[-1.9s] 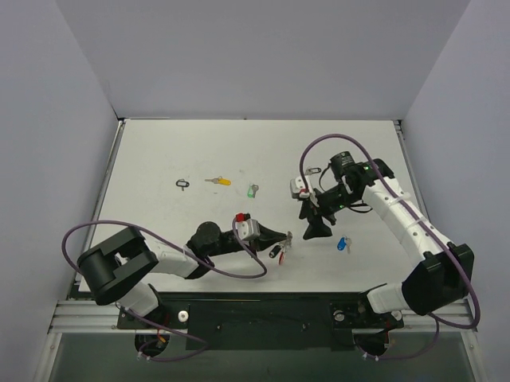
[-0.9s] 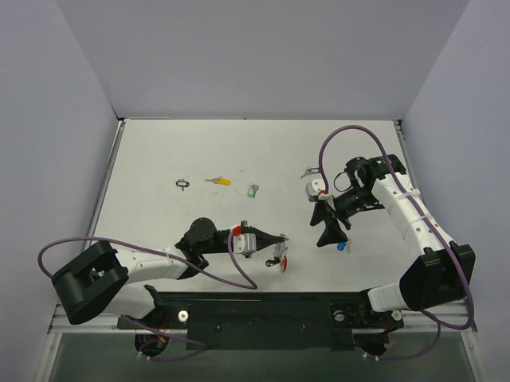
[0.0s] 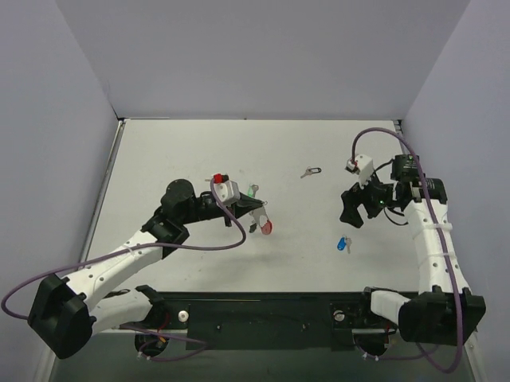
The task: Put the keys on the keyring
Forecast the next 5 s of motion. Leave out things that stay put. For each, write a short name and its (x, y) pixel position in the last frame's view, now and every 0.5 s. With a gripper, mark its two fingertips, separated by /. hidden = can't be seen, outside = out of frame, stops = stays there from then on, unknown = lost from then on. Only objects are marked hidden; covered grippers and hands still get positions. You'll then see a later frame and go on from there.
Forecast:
keyring with chain and red and black tags: (261, 220) (257, 235) (254, 228) (252, 221) (253, 236) (253, 224) (253, 221) (252, 231) (252, 226) stops
robot's left gripper: (262, 204)/(262, 204) (252, 208)/(252, 208) stops
robot's right gripper: (340, 219)/(356, 202) (341, 234)/(353, 227) (343, 233)/(352, 229) (344, 239)/(349, 236) stops

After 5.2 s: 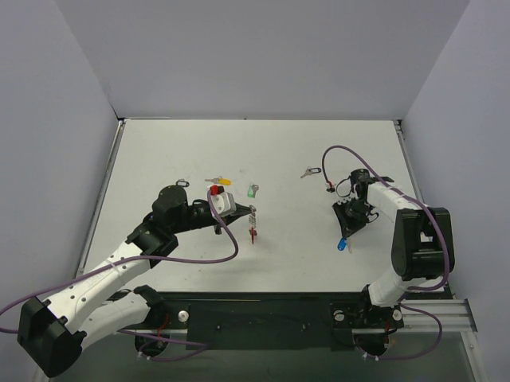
keyring with chain and red and black tags: (253, 224) (253, 229) (252, 231) (251, 225) (253, 225) (253, 228) (258, 215) (266, 219) (275, 234) (276, 237) (275, 242)
key with blue tag: (344, 244) (344, 244) (344, 243) (340, 238) (336, 230) (341, 213) (339, 203) hidden hidden hidden hidden
robot's left gripper: (251, 210)/(251, 210) (251, 210)/(251, 210) (251, 210)/(251, 210) (251, 210)/(251, 210) (251, 210)/(251, 210) (250, 212)/(250, 212) (257, 197)/(257, 197) (268, 209)/(268, 209) (277, 224)/(277, 224) stops
robot's right gripper: (344, 237)/(347, 236) (344, 237)/(347, 236) (345, 237)/(346, 236) (341, 233)/(343, 232) (339, 226)/(341, 225) (342, 214)/(344, 213) (351, 188)/(351, 186) (319, 225)/(319, 222) (301, 228)/(300, 225) (296, 229)/(295, 226) (290, 225)/(289, 223)

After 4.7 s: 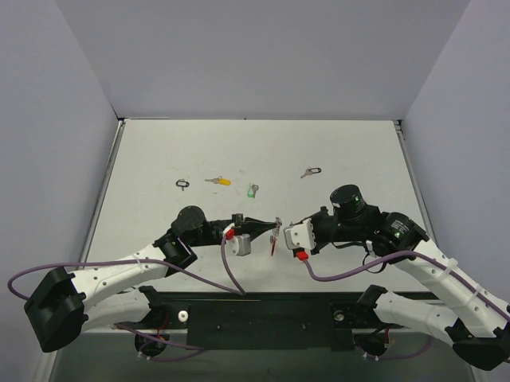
keyring with chain and red and black tags: (275, 236) (275, 245) (275, 247) (275, 247) (276, 245) (276, 245) (276, 244) (276, 242) (276, 240) stops

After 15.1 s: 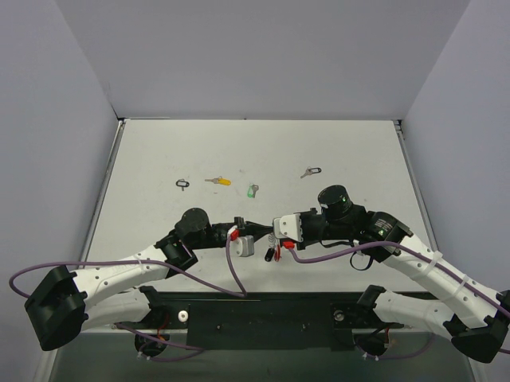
keyring with chain and red and black tags: (273, 244) (273, 244) (273, 244) (273, 245) (273, 245) (273, 245) (273, 244) (273, 244) (272, 242) (270, 239) (267, 235)
key with blue tag: hidden hidden hidden hidden (283, 235) (285, 235) (285, 235) (285, 234) (284, 233) (279, 229) (273, 225)
robot's left gripper: (276, 229)/(276, 229) (276, 229)/(276, 229) (276, 230)/(276, 230) (276, 230)/(276, 230) (276, 230)/(276, 230) (276, 230)/(276, 230) (276, 230)/(276, 230) (276, 230)/(276, 230) (275, 227)/(275, 227) (270, 217)/(270, 217) (268, 208)/(268, 208)
robot's right gripper: (282, 229)/(282, 226) (282, 229)/(281, 227) (281, 230)/(280, 227) (280, 230)/(280, 227) (281, 228)/(281, 226) (281, 226)/(281, 223) (280, 226)/(281, 223) (281, 225)/(281, 223) (281, 222)/(281, 220) (275, 215)/(276, 213) (271, 209)/(273, 206)

